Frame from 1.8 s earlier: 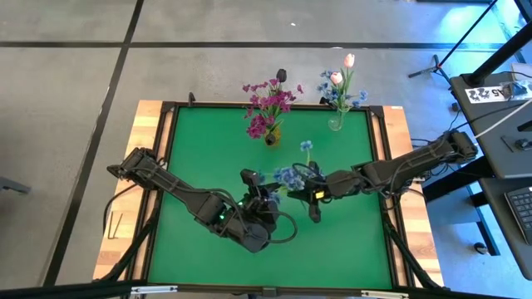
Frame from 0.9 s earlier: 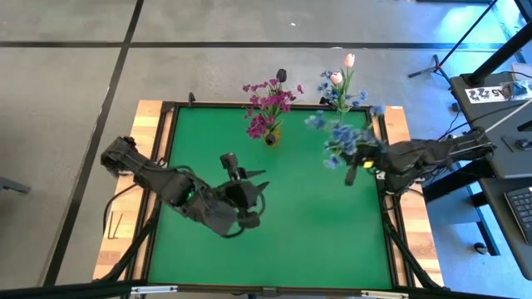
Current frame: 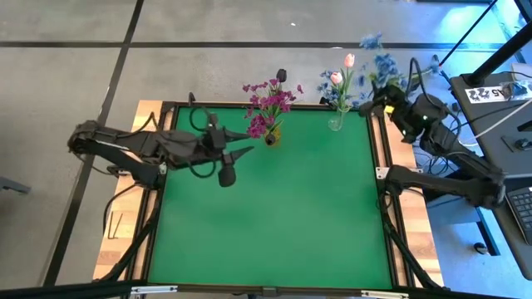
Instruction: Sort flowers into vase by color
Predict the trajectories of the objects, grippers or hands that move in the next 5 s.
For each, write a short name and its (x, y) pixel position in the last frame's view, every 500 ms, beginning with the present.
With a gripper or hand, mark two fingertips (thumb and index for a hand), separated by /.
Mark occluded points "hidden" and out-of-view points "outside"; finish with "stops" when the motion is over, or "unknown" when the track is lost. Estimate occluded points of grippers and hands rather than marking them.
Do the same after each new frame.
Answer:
large blue flower bunch: (383, 75) (367, 61) (360, 69) (351, 81) (344, 92) (343, 104) (344, 110) (347, 119) (348, 128) (346, 137) (343, 146)
robot's right gripper: (370, 77)/(371, 76) (357, 68)/(357, 68) (348, 80)/(349, 80) (345, 84)/(347, 82) (346, 89)/(357, 82) (353, 92)/(366, 85) (354, 96)/(366, 89) (355, 97)/(367, 89) (363, 94)/(376, 87) (360, 86)/(373, 80) (356, 87)/(369, 81)

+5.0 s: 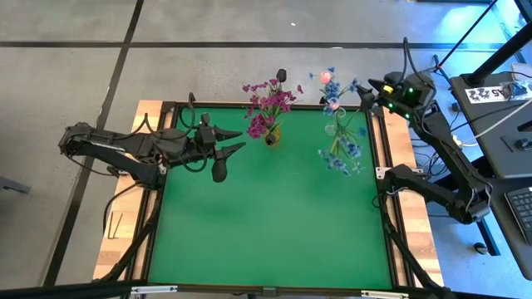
large blue flower bunch: (343, 146) (347, 146) (351, 150) (353, 155) (348, 168) (347, 170) stops
robot's left gripper: (242, 134)/(245, 143) (260, 156)/(261, 165) (273, 164)/(274, 173) (273, 164)/(274, 173) (273, 164)/(274, 173) (273, 164)/(274, 173) (273, 165)/(274, 174) (273, 164)/(274, 173) (273, 165)/(274, 174) stops
robot's right gripper: (356, 87)/(369, 81) (358, 88)/(367, 84) (358, 88)/(365, 85) (359, 89)/(363, 86) (354, 94)/(360, 89) (367, 123)/(371, 111) (362, 145)/(365, 136) (344, 147)/(347, 138) (332, 158)/(337, 149) (340, 163)/(347, 156) (339, 171)/(346, 166)

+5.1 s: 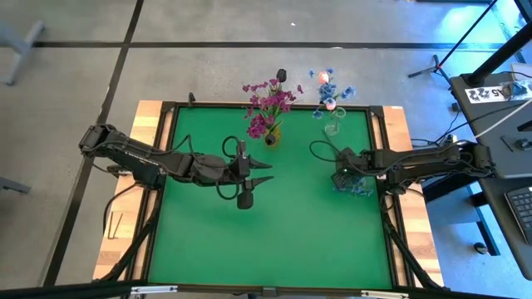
large blue flower bunch: (347, 173) (333, 188) (319, 190) (310, 190) (301, 196) (303, 194) (305, 192) (307, 185) (311, 170) (315, 155) (316, 144)
wooden desk with grey legs: (17, 47) (30, 44) (37, 41) (41, 34) (44, 25) (50, 24) (55, 23) (63, 23) (76, 23) (88, 23) (104, 23)
robot's left gripper: (272, 168)/(273, 177) (272, 169)/(273, 178) (268, 188)/(268, 196) (264, 188)/(264, 195) (256, 209)/(255, 215) (262, 210)/(262, 215) (266, 208)/(266, 209) (267, 203)/(267, 203) (274, 179)/(274, 179) (278, 170)/(278, 171) (278, 172)/(278, 173)
robot's right gripper: (339, 172)/(345, 167) (326, 190)/(326, 189) (316, 193)/(316, 192) (307, 199)/(307, 198) (297, 202)/(297, 201) (297, 200)/(296, 200) (298, 200)/(298, 199) (302, 205)/(302, 192) (325, 211)/(332, 190) (311, 213)/(314, 192) (309, 182)/(308, 159)

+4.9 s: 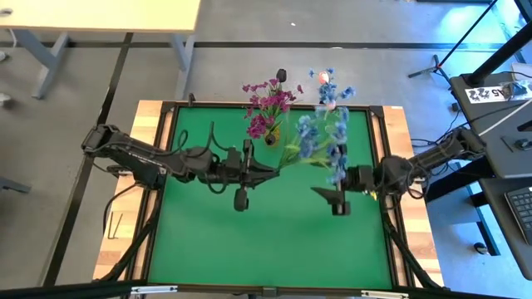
large blue flower bunch: (315, 145) (320, 140) (327, 147) (322, 148) (325, 141) (329, 145) (341, 139) (360, 118) (371, 100) (366, 87) (361, 92)
wooden desk with grey legs: (101, 23) (115, 23) (126, 22) (140, 22) (162, 17) (209, 15) (213, 15) (213, 15) (213, 15) (214, 15) (219, 12)
human hand: outside outside outside outside outside (10, 16)/(12, 22) (41, 12)/(43, 17) (96, 2)/(92, 6) (170, 7)/(168, 13) (218, 12)/(224, 18) outside
robot's left gripper: (278, 174)/(278, 175) (287, 172)/(286, 172) (299, 175)/(299, 175) (300, 174)/(300, 175) (301, 171)/(301, 172) (301, 174)/(301, 175) (300, 167)/(300, 173) (273, 150)/(274, 160) (252, 140)/(254, 150) stops
robot's right gripper: (311, 187)/(311, 164) (305, 173)/(302, 152) (299, 169)/(297, 150) (299, 174)/(296, 161) (303, 177)/(299, 162) (299, 170)/(297, 159) (307, 162)/(307, 160) (334, 129)/(335, 128) (352, 110)/(353, 109) (351, 97)/(352, 97) (349, 102)/(350, 101)

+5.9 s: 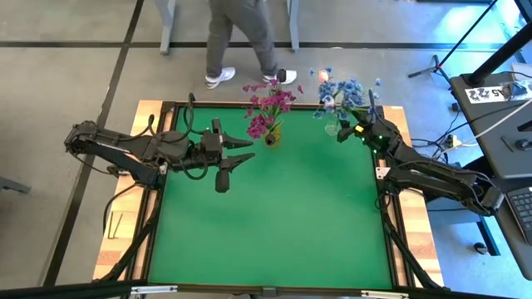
robot's left gripper: (253, 144)/(254, 154) (253, 145)/(254, 155) (253, 145)/(254, 155) (240, 138)/(242, 148) (228, 138)/(230, 145) (220, 156)/(220, 156) (219, 154)/(219, 154) (217, 156)/(217, 156) (202, 156)/(202, 156) (209, 165)/(209, 165) (209, 167)/(209, 167)
robot's right gripper: (339, 114)/(349, 108) (337, 124)/(350, 118) (339, 135)/(350, 128) (333, 148)/(336, 136) (331, 165)/(332, 155) (341, 171)/(341, 169) (349, 171)/(349, 171) (345, 174)/(345, 174) (345, 174)/(345, 174) (337, 179)/(337, 179) (335, 179)/(335, 179)

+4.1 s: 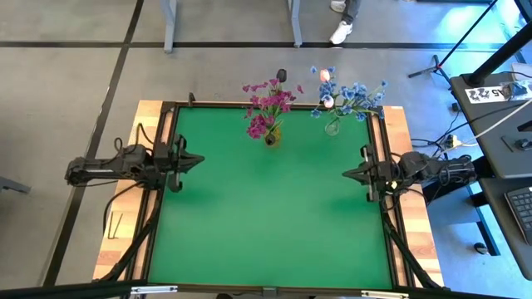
wooden desk with grey legs: (230, 8) (231, 8) (238, 10) (240, 11) (243, 11) (253, 13) (274, 15) stops
robot's left gripper: (203, 159)/(203, 159) (209, 165)/(209, 165) stops

